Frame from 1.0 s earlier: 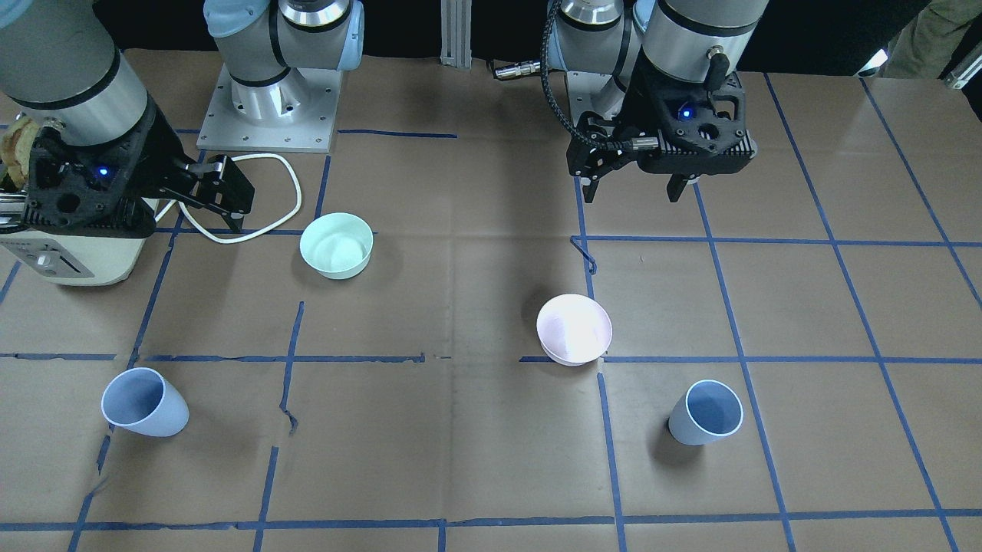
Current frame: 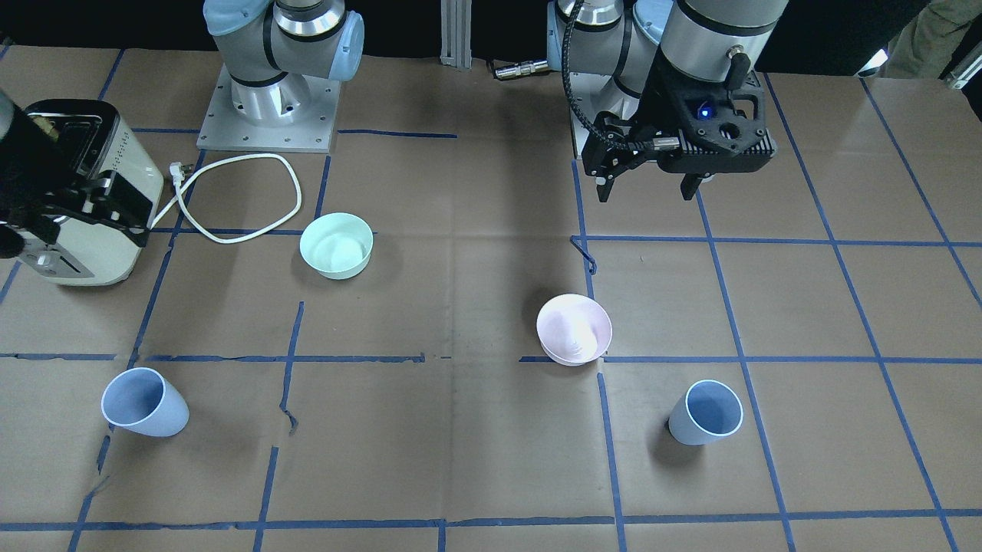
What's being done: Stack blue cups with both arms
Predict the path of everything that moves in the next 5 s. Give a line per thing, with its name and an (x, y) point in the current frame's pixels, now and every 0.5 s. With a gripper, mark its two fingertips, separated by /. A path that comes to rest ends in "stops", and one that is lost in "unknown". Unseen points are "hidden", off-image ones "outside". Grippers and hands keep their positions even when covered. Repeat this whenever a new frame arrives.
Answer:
blue cup: (144, 402) (144, 402) (144, 402) (144, 402) (144, 402) (137, 388) (129, 372) (140, 342) (173, 296) (204, 253) (197, 257)
blue cup: (706, 412) (706, 412) (706, 412) (706, 412) (706, 412) (678, 414) (646, 416) (594, 415) (520, 411) (449, 406) (446, 405)
robot's left gripper: (680, 196)/(604, 198) (733, 229)/(659, 230) (746, 309)/(676, 308) (720, 385)/(656, 385) (699, 409)/(649, 408) (674, 408)/(669, 408) (651, 411)/(648, 411) (555, 416)/(552, 416) (454, 407)/(451, 407) (431, 395)/(422, 397) (466, 382)/(404, 389)
robot's right gripper: (148, 239)/(64, 237) (73, 301)/outside (99, 366)/(26, 367) (125, 395)/(57, 396) (142, 391)/(85, 392) (134, 394)/(111, 394) (104, 391)/(101, 391) (99, 299)/(95, 298) (164, 241)/(160, 240) stops

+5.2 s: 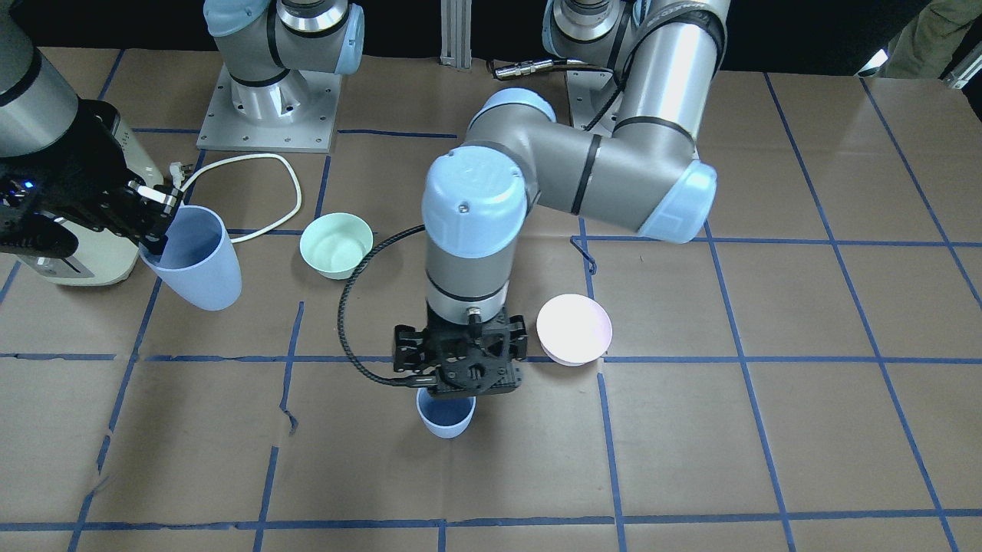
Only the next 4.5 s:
blue cup: (195, 258) (286, 310) (376, 363) (411, 376) (441, 385) (449, 386) (444, 390) stops
robot's left gripper: (491, 371)/(422, 378) (602, 313)/(526, 314) (675, 218)/(597, 217) (688, 192)/(612, 192) (690, 182)/(613, 182) (693, 177)/(616, 179) stops
robot's right gripper: (163, 250)/(159, 249) (182, 302)/(177, 301) (338, 349)/(334, 348) (410, 352)/(407, 351) (415, 367)/(411, 366) (424, 371)/(421, 370) (431, 377)/(405, 371) (373, 353)/(296, 338) (273, 258)/(192, 248) (247, 219)/(171, 206)

